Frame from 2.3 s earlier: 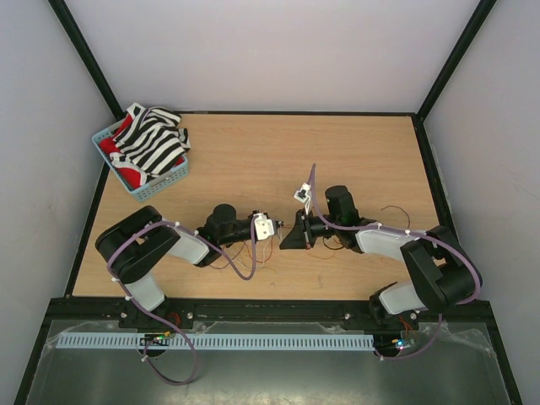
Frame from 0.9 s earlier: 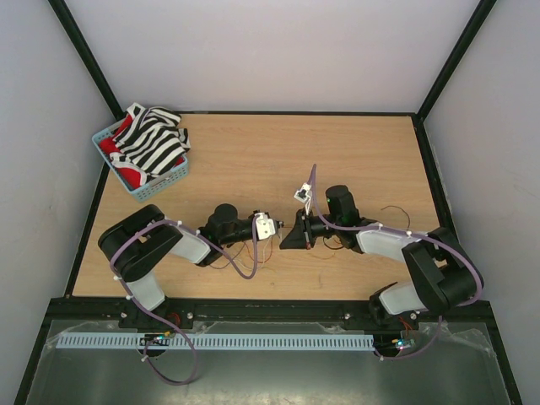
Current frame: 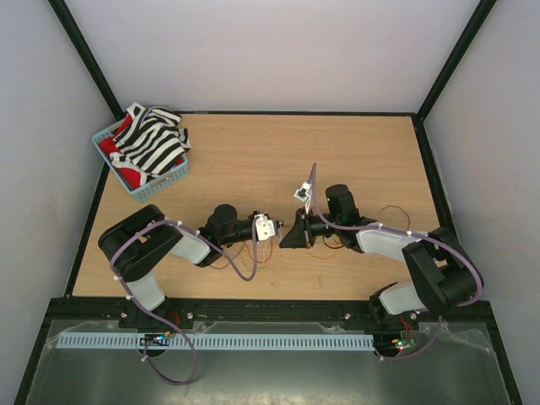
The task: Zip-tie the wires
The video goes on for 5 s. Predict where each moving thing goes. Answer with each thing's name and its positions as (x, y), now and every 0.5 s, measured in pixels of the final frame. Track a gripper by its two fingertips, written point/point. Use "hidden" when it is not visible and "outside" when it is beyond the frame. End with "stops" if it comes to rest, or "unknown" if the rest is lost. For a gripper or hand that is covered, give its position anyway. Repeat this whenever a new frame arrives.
robot's right gripper: (279, 245)/(279, 245) (279, 245)/(279, 245) (279, 245)/(279, 245) (279, 242)/(279, 242) (280, 240)/(280, 240) (279, 236)/(279, 236) (280, 236)/(280, 236) (280, 237)/(280, 237) (281, 235)/(281, 235) (281, 232)/(281, 232) (284, 240)/(284, 240)

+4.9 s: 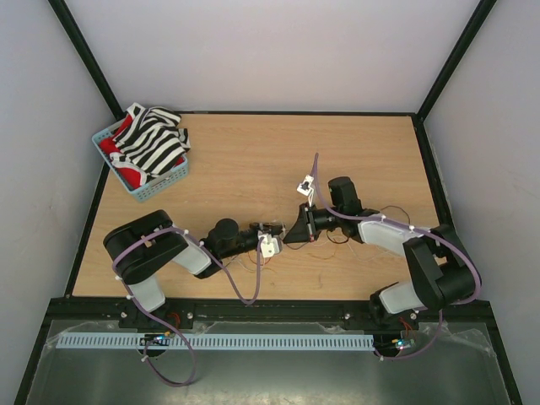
robot's right gripper: (283, 240)/(283, 240) (283, 240)/(283, 240) (283, 241)/(283, 241) (283, 241)/(283, 241) (283, 240)/(283, 240) (283, 238)/(283, 238) (283, 237)/(283, 237) (283, 236)/(283, 236) (282, 234)/(282, 234) (284, 236)/(285, 235) (284, 229)/(288, 226)

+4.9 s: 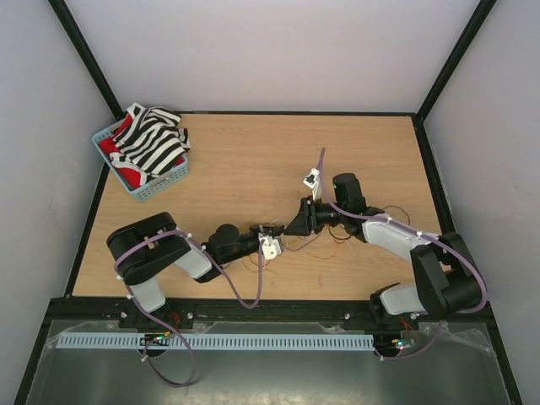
white zip tie: (283, 235) (283, 233) (283, 233) (283, 230) (282, 223) (282, 224) (284, 229) (285, 231) (286, 232) stops
robot's left gripper: (285, 227)/(286, 228) (286, 228)/(286, 229) (286, 229)/(286, 229) (286, 229)/(286, 230) (286, 226)/(287, 227) (287, 228)/(287, 229) (272, 218)/(280, 239) (273, 217)/(279, 234) (281, 222)/(283, 232) (284, 222)/(286, 234) (289, 225)/(291, 237)
robot's right gripper: (284, 232)/(288, 229) (283, 225)/(288, 222) (282, 226)/(285, 224) (282, 225)/(282, 225) (276, 208)/(276, 208) (277, 206)/(277, 206) (280, 217)/(280, 217) (280, 219)/(280, 219) (281, 222)/(281, 222) stops

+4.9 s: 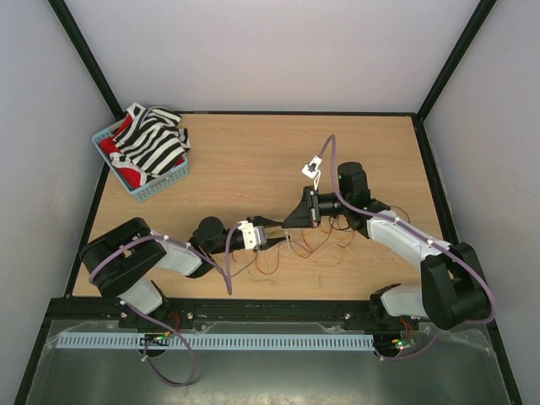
white zip tie: (288, 235) (288, 236) (284, 224) (280, 216) (281, 217) (282, 220) (283, 224) stops
robot's left gripper: (289, 225)/(291, 237) (291, 231)/(291, 233) (286, 220)/(286, 221) (284, 216)/(284, 217) (279, 211)/(282, 218) (274, 207)/(282, 227) (277, 206)/(283, 224) (284, 208)/(288, 219) (289, 217)/(289, 219) stops
robot's right gripper: (282, 225)/(282, 225) (281, 224)/(281, 224) (277, 208)/(277, 208) (271, 192)/(271, 192) (274, 202)/(274, 202) (276, 203)/(276, 203) (278, 208)/(278, 208) (279, 211)/(279, 211) stops

